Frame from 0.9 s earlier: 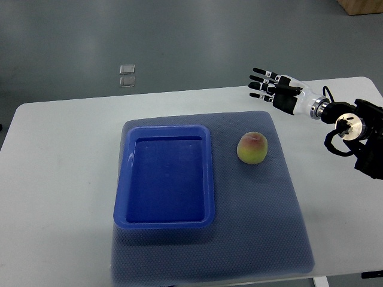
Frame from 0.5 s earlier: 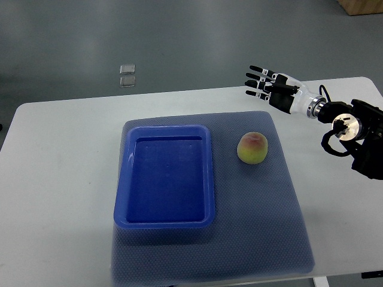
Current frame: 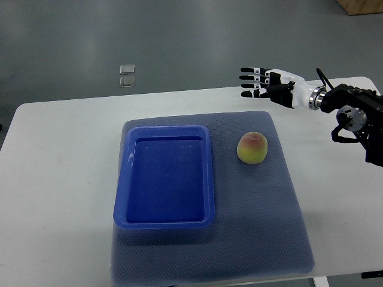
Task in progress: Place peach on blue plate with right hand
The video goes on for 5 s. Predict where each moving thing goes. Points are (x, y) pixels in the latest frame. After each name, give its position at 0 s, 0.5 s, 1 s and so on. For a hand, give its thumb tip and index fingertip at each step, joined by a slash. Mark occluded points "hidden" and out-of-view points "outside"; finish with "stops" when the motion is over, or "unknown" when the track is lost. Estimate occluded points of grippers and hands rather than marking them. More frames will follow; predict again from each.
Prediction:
yellow-red peach: (252, 148) (252, 148) (252, 148) (252, 148) (252, 148) (248, 146) (238, 132) (179, 135) (166, 160) (167, 171) (169, 174)
white and black robot hand: (267, 88)/(241, 70) (253, 120)/(230, 84) (261, 153)/(230, 124) (263, 163)/(230, 135) (264, 162)/(232, 135) (260, 158)/(235, 135) (249, 145)/(224, 121) (193, 148)/(163, 124) (180, 172)/(150, 149) (183, 180)/(147, 154) (196, 147)/(163, 111)

